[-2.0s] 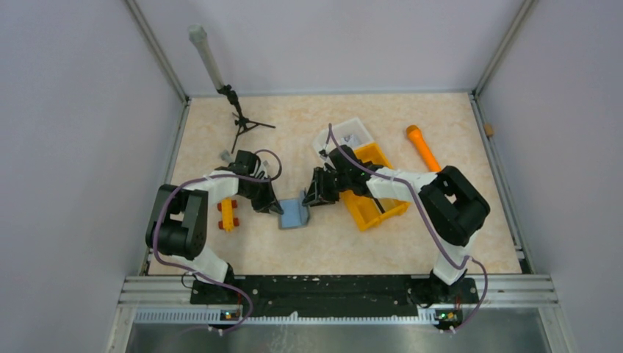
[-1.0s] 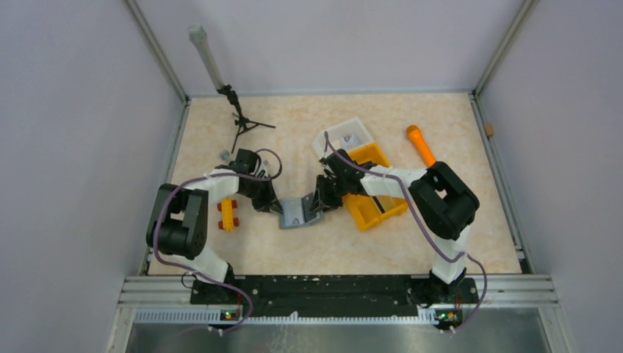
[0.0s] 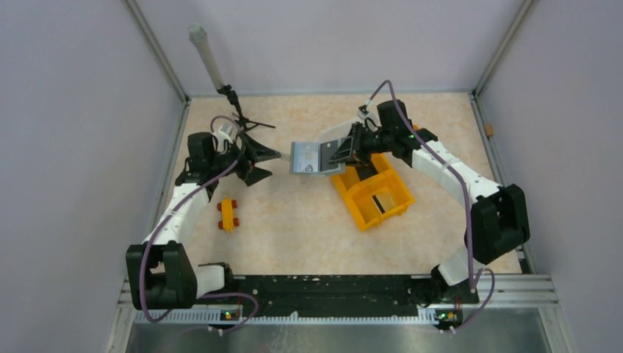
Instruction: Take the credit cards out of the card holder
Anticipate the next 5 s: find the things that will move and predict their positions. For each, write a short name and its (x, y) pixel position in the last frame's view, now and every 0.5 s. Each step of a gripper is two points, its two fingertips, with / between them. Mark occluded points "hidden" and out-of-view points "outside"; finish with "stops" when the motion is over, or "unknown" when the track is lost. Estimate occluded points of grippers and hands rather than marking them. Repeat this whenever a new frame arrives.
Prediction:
grey-blue card holder: (317, 157) (315, 155) (313, 154) (313, 155) (312, 154) (312, 152) (312, 147) (317, 141) (319, 137) (318, 136) (317, 146)
silver printed credit card: (307, 157) (304, 154) (303, 153) (303, 154) (302, 153) (301, 150) (302, 145) (306, 138) (309, 133) (309, 133) (310, 142)
robot's left gripper: (272, 171)/(279, 153) (288, 157)/(291, 142) (291, 152)/(291, 148) (292, 149)/(292, 149) (293, 157)/(292, 141) (293, 147)/(292, 144) (292, 141)/(292, 141) (293, 131)/(293, 131) (297, 127)/(297, 127) (297, 126)/(297, 126) (300, 137)/(300, 137)
robot's right gripper: (329, 162)/(330, 163) (327, 161)/(328, 163) (325, 155)/(327, 157) (326, 162)/(327, 163) (325, 160)/(326, 161) (325, 158)/(325, 159) (325, 154)/(326, 155) (327, 143)/(327, 144) (325, 142)/(326, 154) (343, 136)/(347, 152) (343, 133)/(346, 141)

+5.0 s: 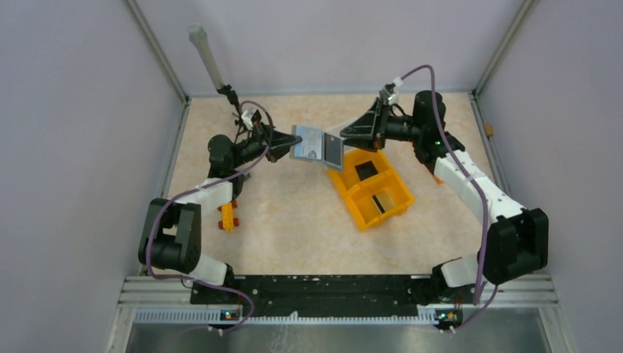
grey-blue card holder: (317, 147) (315, 147) (314, 146) (314, 142) (316, 138) (314, 140) (311, 142) (311, 140) (311, 137) (307, 137) (306, 139)
silver printed credit card: (311, 143) (309, 144) (308, 143) (308, 139) (307, 136) (307, 138) (307, 139) (307, 137) (306, 134) (313, 132) (319, 133)
robot's left gripper: (300, 137)/(300, 137) (299, 140)/(299, 140) (299, 138)/(299, 138) (298, 134)/(298, 134) (296, 132)/(296, 132) (296, 135)/(296, 135) (295, 134)/(295, 134) (295, 134)/(295, 134) (293, 131)/(293, 131) stops
robot's right gripper: (340, 134)/(343, 142) (323, 141)/(326, 149) (318, 141)/(321, 148) (316, 137)/(317, 141) (316, 132)/(316, 133) (320, 137)/(320, 137) (322, 134)/(323, 140) (315, 134)/(316, 142) (313, 136)/(313, 136) (322, 132)/(322, 132) (328, 134)/(328, 134)

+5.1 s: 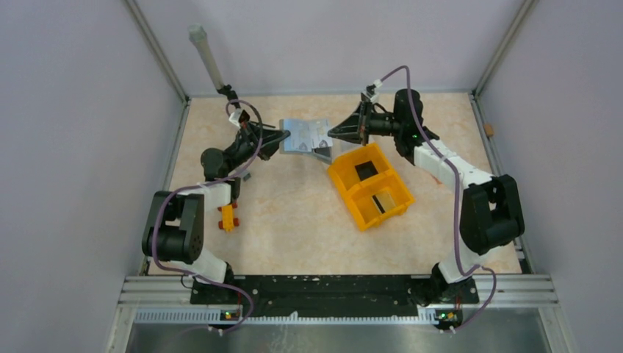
grey-blue card holder: (306, 139) (307, 141) (308, 145) (307, 149) (306, 153) (306, 153) (306, 152) (305, 152) (305, 152) (304, 160) (299, 188)
silver printed credit card: (319, 134) (319, 135) (321, 137) (333, 133) (347, 129) (350, 139) stops
robot's left gripper: (289, 131)/(289, 131) (290, 133)/(290, 133) (292, 136)/(292, 136) (294, 138)/(294, 138) (295, 143)/(295, 143) (295, 142)/(295, 142) (294, 142)/(294, 142) (294, 142)/(294, 142) (294, 142)/(294, 142) (293, 147)/(293, 147) (287, 180)/(287, 180)
robot's right gripper: (328, 134)/(328, 134) (327, 135)/(327, 135) (328, 137)/(328, 137) (338, 139)/(338, 139) (350, 128)/(350, 128) (354, 138)/(354, 138) (353, 132)/(353, 132) (353, 138)/(357, 138) (348, 131)/(356, 133) (321, 154)/(330, 157) (313, 189)/(324, 190)

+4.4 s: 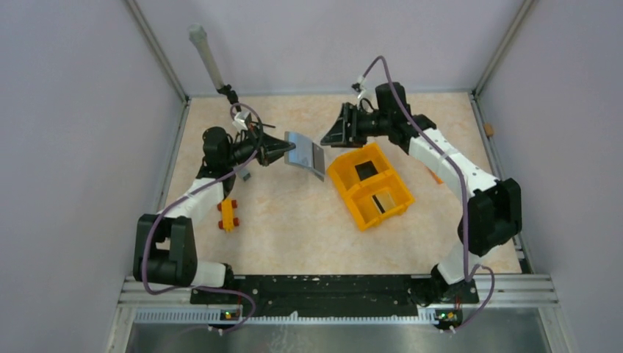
grey-blue card holder: (305, 154) (300, 183) (296, 210) (296, 210) (295, 210) (296, 208) (297, 206) (297, 203) stops
robot's left gripper: (294, 144)/(294, 144) (287, 169)/(287, 169) (286, 202)/(286, 202) (287, 204)/(287, 204) (291, 202)/(291, 202) (289, 207)/(289, 207) (290, 202)/(290, 202) (291, 194)/(291, 194) stops
robot's right gripper: (322, 142)/(331, 145) (317, 184)/(328, 186) (305, 207)/(316, 206) (300, 217)/(302, 217) (298, 218)/(299, 217) (315, 215)/(319, 215) (315, 212)/(326, 210) (301, 210)/(316, 208) (303, 208)/(310, 207) (301, 206)/(307, 205) (301, 206)/(302, 205)

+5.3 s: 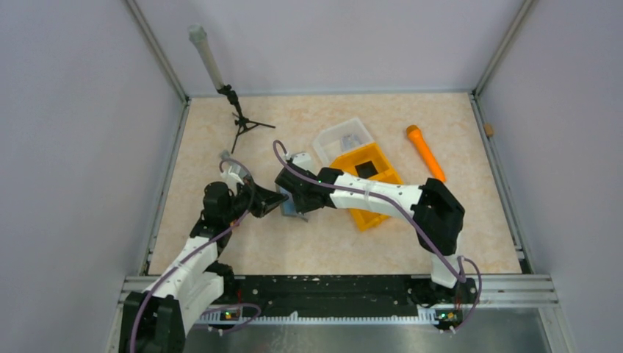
robot's right gripper: (304, 205)/(304, 205) (302, 202)/(302, 202) (297, 209)/(310, 204) (302, 210)/(311, 207) (301, 211)/(312, 207) (297, 209)/(310, 207) (299, 213)/(312, 211) (300, 210)/(312, 206) (306, 207)/(312, 205) (307, 207)/(312, 205) (308, 206)/(318, 203)

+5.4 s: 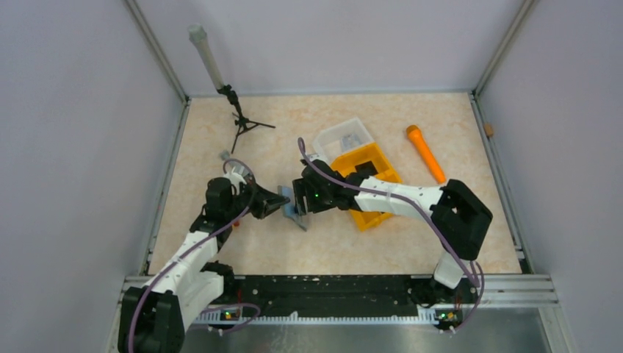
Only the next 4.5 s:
grey-blue card holder: (293, 208) (293, 210) (292, 213) (295, 215) (297, 216) (298, 216) (300, 216) stops
robot's right gripper: (296, 211)/(313, 206) (294, 220)/(311, 217) (292, 219)/(309, 218) (297, 220)/(312, 218) (303, 218)/(318, 215) (309, 213)/(317, 210) (308, 212)/(313, 210) (307, 213)/(307, 213) (303, 207)/(303, 207) (303, 203)/(304, 202)

